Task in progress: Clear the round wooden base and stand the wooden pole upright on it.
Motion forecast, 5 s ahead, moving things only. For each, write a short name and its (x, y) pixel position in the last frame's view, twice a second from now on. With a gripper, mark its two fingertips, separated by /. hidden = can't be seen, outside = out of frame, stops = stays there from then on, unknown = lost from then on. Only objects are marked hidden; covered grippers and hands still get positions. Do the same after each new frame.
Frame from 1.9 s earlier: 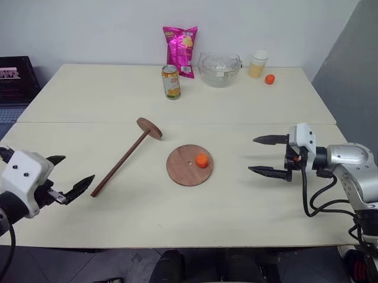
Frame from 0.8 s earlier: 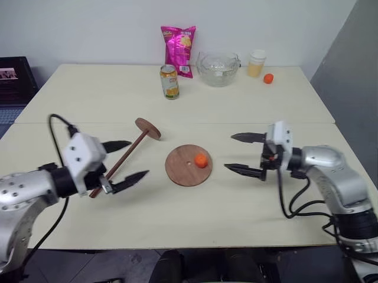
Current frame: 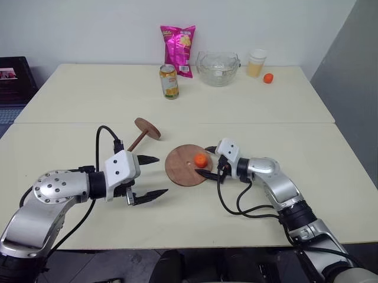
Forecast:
small orange cylinder: (201, 160) (202, 158) (262, 147) (271, 148) (280, 149) hidden (280, 149) (280, 149) (280, 149) (280, 149) hidden
wooden pole with disc top: (131, 149) (131, 149) (131, 149) (131, 149) (131, 149) (131, 149) (131, 149) (131, 149) (135, 143) (151, 112) (166, 95)
left gripper: (160, 160)/(169, 189) (163, 158)/(172, 187) (205, 141)/(214, 172) (195, 134)/(206, 161) (185, 126)/(199, 150) (131, 126)/(147, 145) (126, 135)/(140, 150) (133, 148)/(142, 155) (143, 148)/(146, 151) (157, 118)/(160, 122) (172, 103)/(176, 106)
right gripper: (204, 149)/(194, 170) (204, 152)/(198, 162) (264, 142)/(257, 149) (277, 135)/(262, 146) (290, 128)/(268, 142) (239, 146)/(229, 174) (214, 166)/(207, 198) (209, 164)/(201, 197) (209, 162)/(202, 195) (217, 159)/(210, 191) (233, 152)/(224, 181)

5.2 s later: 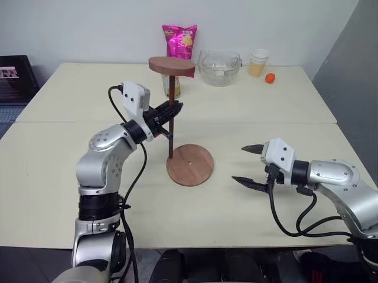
wooden pole with disc top: (172, 93) (190, 97) (191, 102) (190, 104) (188, 107) (186, 111) (188, 110) (190, 110) (191, 107) (192, 105) (193, 102)
left gripper: (179, 101)/(183, 103) (197, 106)/(201, 110) (198, 110)/(202, 114) (197, 113)/(201, 117) (196, 116)/(200, 120) (194, 119)/(198, 122) (195, 118)/(199, 122) (197, 117)/(201, 121) (198, 115)/(202, 118) (198, 112)/(203, 116) (199, 109)/(204, 113)
right gripper: (241, 149)/(232, 176) (243, 156)/(234, 183) (241, 158)/(232, 185) (239, 160)/(230, 187) (236, 160)/(228, 188) (234, 159)/(226, 187) stops

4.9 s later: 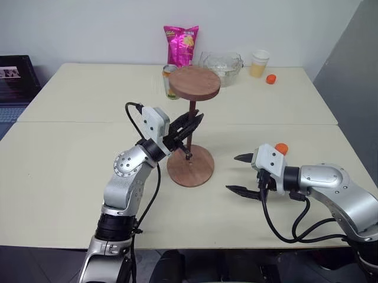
wooden pole with disc top: (193, 103) (192, 101) (192, 101) (190, 104) (189, 107) (189, 107) (190, 106) (190, 109) (188, 113) (188, 116) (187, 117)
left gripper: (199, 110)/(204, 114) (199, 109)/(204, 112) (199, 109)/(204, 113) (197, 112)/(202, 116) (196, 115)/(200, 119) (195, 115)/(200, 118) (196, 114)/(201, 117) (197, 116)/(202, 120) (196, 120)/(200, 123) (195, 123)/(200, 126) (194, 124)/(198, 129)

